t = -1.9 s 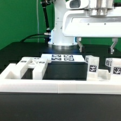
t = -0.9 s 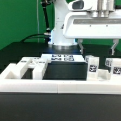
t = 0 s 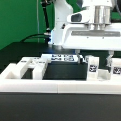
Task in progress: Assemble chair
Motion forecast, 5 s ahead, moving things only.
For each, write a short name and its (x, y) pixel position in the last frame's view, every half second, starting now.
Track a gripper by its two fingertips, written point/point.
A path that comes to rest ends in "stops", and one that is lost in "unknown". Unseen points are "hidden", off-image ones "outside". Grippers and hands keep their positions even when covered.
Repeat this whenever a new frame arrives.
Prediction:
white chair seat with legs: (104, 72) (104, 72) (104, 72) (104, 72) (103, 68) (101, 63) (99, 62) (96, 63) (90, 64) (87, 63) (83, 63)
gripper: (83, 64)/(104, 65) (82, 70)/(102, 71) (81, 73)/(101, 75) (85, 74)/(96, 75) (85, 74)/(95, 75) (83, 59)/(93, 59) (81, 60)/(91, 60) (80, 56)/(90, 57) (76, 55)/(85, 57) (72, 53)/(82, 55) (67, 53)/(82, 56)

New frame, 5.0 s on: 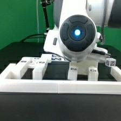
gripper: (67, 53)/(82, 56) (63, 54)/(80, 57) (60, 48)/(78, 51) (59, 49)/(77, 53) (55, 51)/(74, 54) (56, 55)/(76, 57) (52, 52)/(74, 53) (43, 54)/(64, 54) (37, 54)/(57, 54) (27, 59)/(47, 60) (28, 63)/(48, 64)

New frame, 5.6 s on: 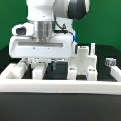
white chair backrest: (32, 67) (32, 67) (31, 68) (30, 68) (33, 57) (34, 52) (43, 44) (47, 41) (61, 39) (76, 37) (81, 38)
gripper: (31, 70)/(50, 70) (30, 73)/(49, 73) (35, 73)/(45, 73) (35, 73)/(44, 73) (38, 62)/(47, 62) (40, 56)/(49, 56) (48, 49)/(57, 49) (54, 43)/(63, 43) (68, 39)/(77, 39) (81, 39)/(90, 39) (87, 41)/(96, 41)

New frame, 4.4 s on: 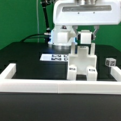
white chair backrest: (75, 37) (80, 38) (82, 39) (82, 39) stops
gripper: (81, 39)/(90, 39) (86, 41)/(95, 41) (88, 42)/(97, 42) (88, 42)/(97, 42) (88, 42)/(97, 42) (90, 41)/(99, 41) (89, 42)/(98, 42) (89, 43)/(98, 43) (89, 42)/(98, 42) stops

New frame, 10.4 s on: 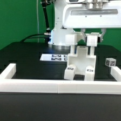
white chair seat with legs: (81, 63) (81, 63) (80, 63) (79, 63) (78, 63) (77, 63) stops
white chair backrest: (83, 39) (83, 39) (82, 40) (81, 44) (79, 47) (79, 49) (78, 50) (78, 52) stops
gripper: (89, 42)/(97, 42) (89, 42)/(98, 42) (89, 42)/(98, 42) (88, 45)/(97, 45) (86, 50)/(94, 50) (84, 55)/(92, 56) (79, 56)/(97, 57) (79, 53)/(98, 54) (86, 38)/(106, 38) (90, 36)/(109, 36) (97, 37)/(116, 38)

